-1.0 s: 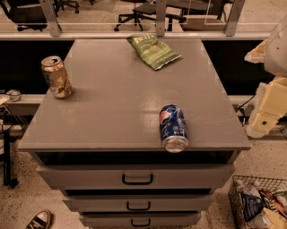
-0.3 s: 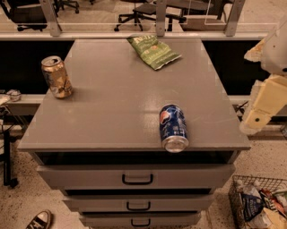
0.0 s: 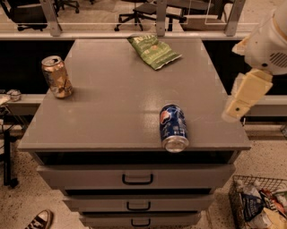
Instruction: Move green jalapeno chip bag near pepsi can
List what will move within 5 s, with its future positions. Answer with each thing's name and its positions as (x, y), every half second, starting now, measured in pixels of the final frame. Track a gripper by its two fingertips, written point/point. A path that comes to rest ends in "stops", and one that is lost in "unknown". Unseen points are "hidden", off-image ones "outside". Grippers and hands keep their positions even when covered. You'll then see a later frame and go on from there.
robot gripper: (228, 118)/(233, 49) (204, 94)/(218, 34) (186, 77)/(203, 25) (176, 67)/(194, 20) (177, 65)/(195, 18) (165, 61)/(180, 21) (153, 56)/(165, 24) (144, 54)/(155, 28) (142, 58)/(157, 32) (146, 59)/(158, 41) (152, 56)/(160, 47)

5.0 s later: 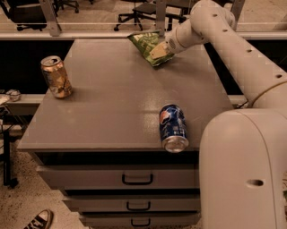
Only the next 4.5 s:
green jalapeno chip bag: (153, 48) (154, 37) (153, 31) (151, 44) (152, 58) (156, 69) (160, 76) (165, 83) (174, 92) (174, 92)
robot gripper: (152, 56)/(160, 47) (157, 44)/(161, 36) (157, 38)/(161, 30) (156, 50)/(161, 40) (159, 62)/(163, 51) (165, 72)/(168, 61) (170, 79)/(172, 68) (174, 84)/(175, 68) (178, 93)/(176, 62) (176, 90)/(183, 51)

